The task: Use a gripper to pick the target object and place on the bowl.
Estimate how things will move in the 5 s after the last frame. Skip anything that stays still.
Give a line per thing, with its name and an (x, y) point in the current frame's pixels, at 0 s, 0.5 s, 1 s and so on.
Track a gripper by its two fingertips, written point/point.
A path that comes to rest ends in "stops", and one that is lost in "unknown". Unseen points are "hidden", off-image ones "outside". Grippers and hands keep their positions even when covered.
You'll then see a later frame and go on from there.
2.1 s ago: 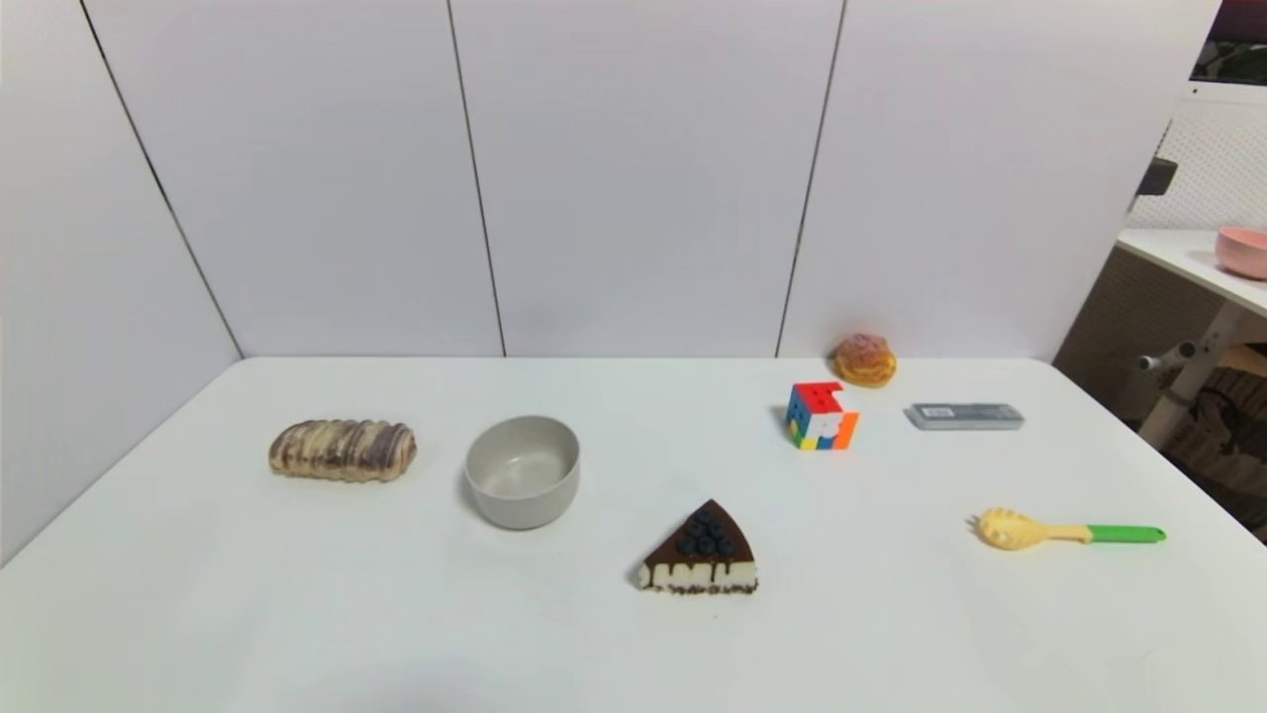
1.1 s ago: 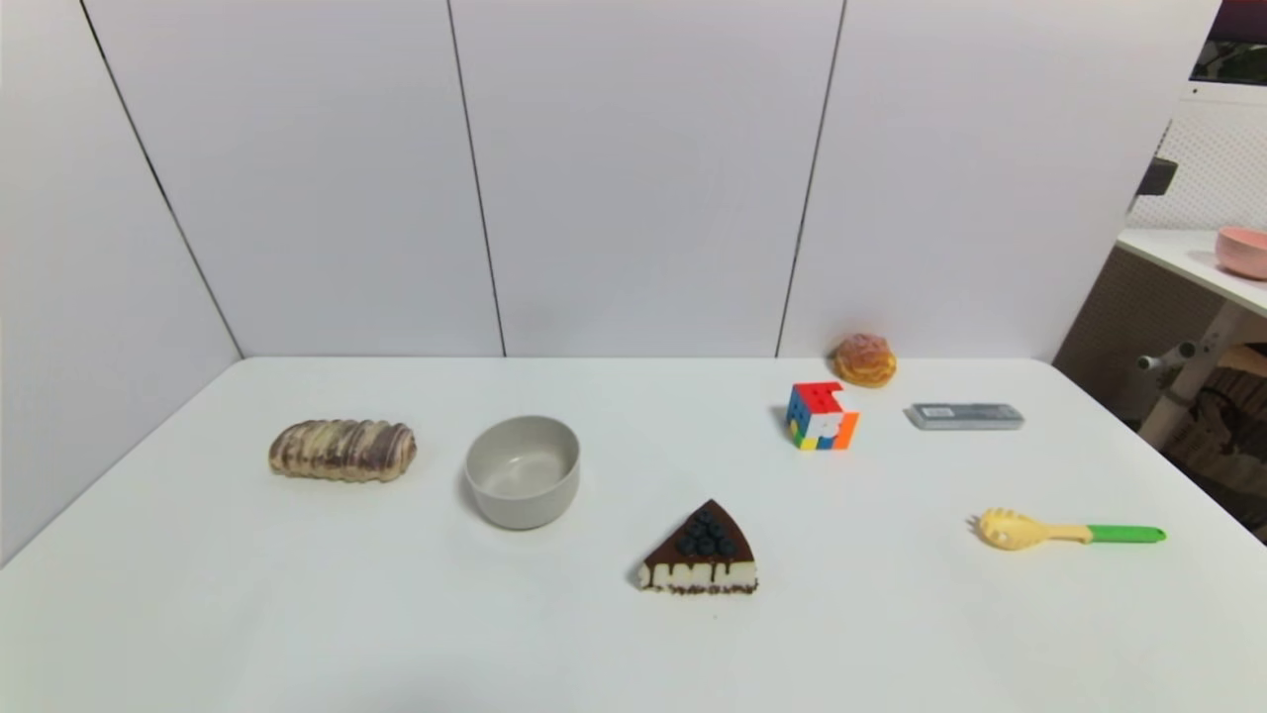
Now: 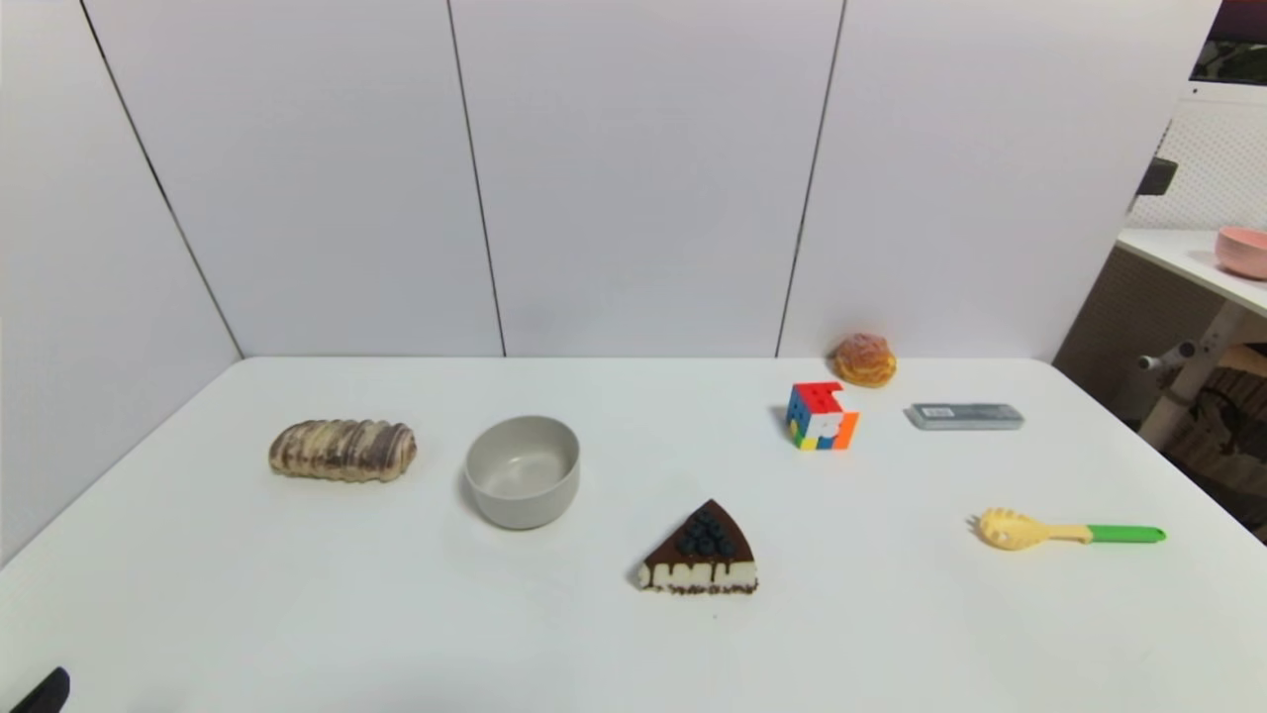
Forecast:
chocolate cake slice: (699, 553) (699, 553) (699, 553) (699, 553) (699, 553) (699, 553) (699, 553) (699, 551) (699, 548) (698, 536) (669, 483)
robot's left gripper: outside/(49, 687) (77, 472)/(198, 542) (382, 433)/(454, 515) (561, 463)/(626, 563) (668, 475)/(736, 579) (698, 496)/(763, 593) (694, 499)/(759, 585) (691, 502)/(757, 580) (697, 517)/(745, 575) (706, 527)/(736, 563) (678, 463)/(709, 496)

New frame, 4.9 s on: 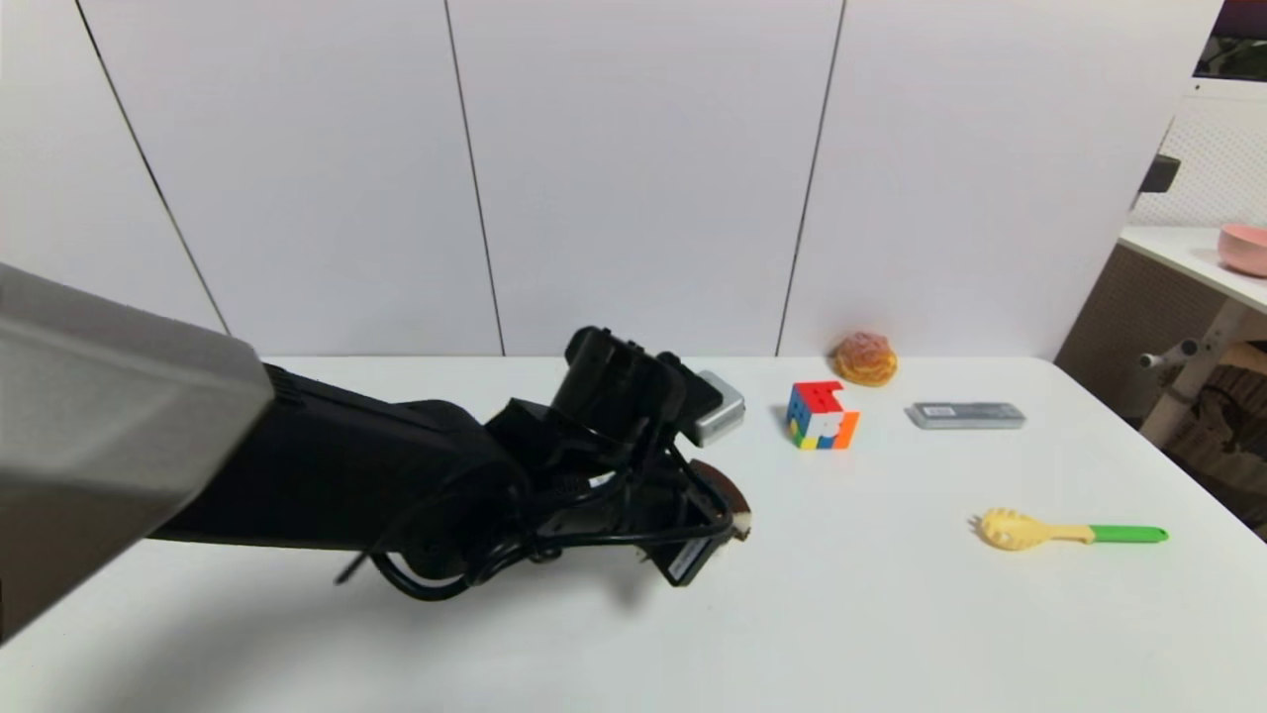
chocolate cake slice: (697, 511) (591, 407) (544, 408) (512, 430) (519, 420) (513, 437) (519, 447) (526, 457) stops
robot's left gripper: (701, 491)/(731, 526) (595, 389)/(625, 413) (539, 376)/(569, 394) (520, 416)/(549, 434) (526, 405)/(554, 422) (521, 424)/(549, 441) (520, 428)/(550, 446) (511, 419)/(563, 449) (502, 387)/(564, 422) (409, 320)/(489, 367) (140, 418)/(243, 487)

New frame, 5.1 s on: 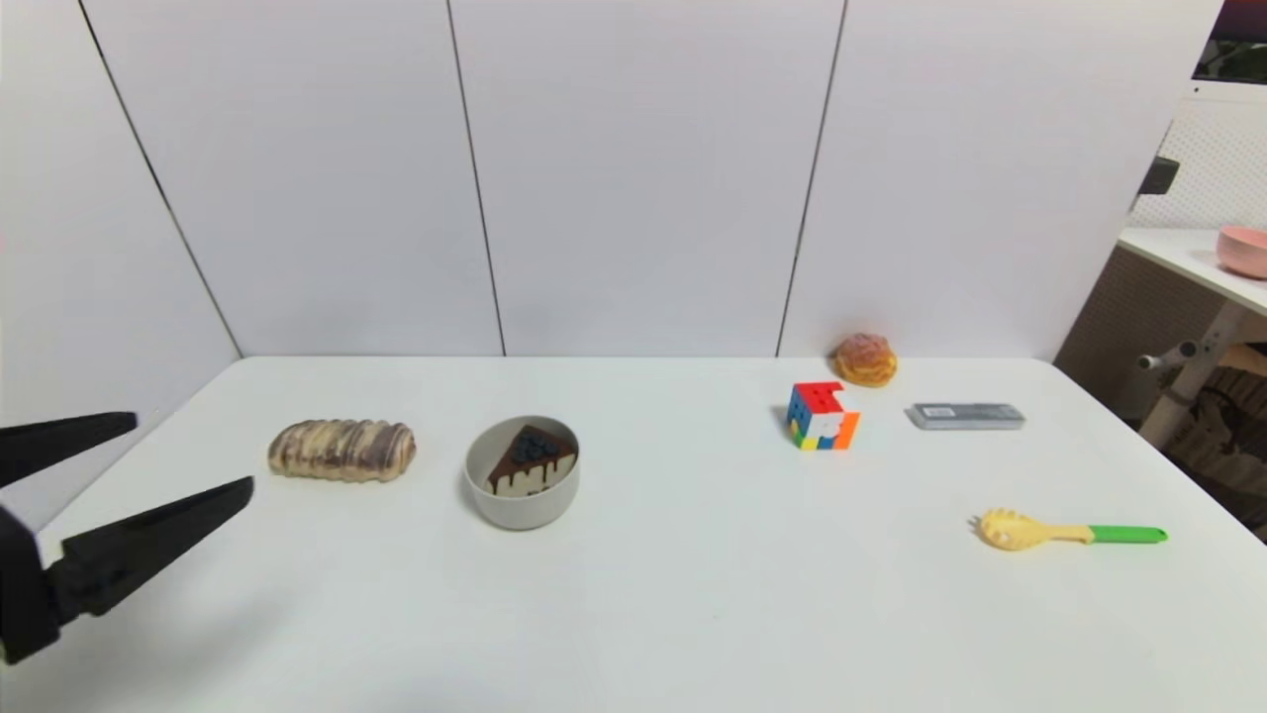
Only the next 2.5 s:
robot's left gripper: (107, 431)/(215, 498) outside/(15, 597) outside outside stops

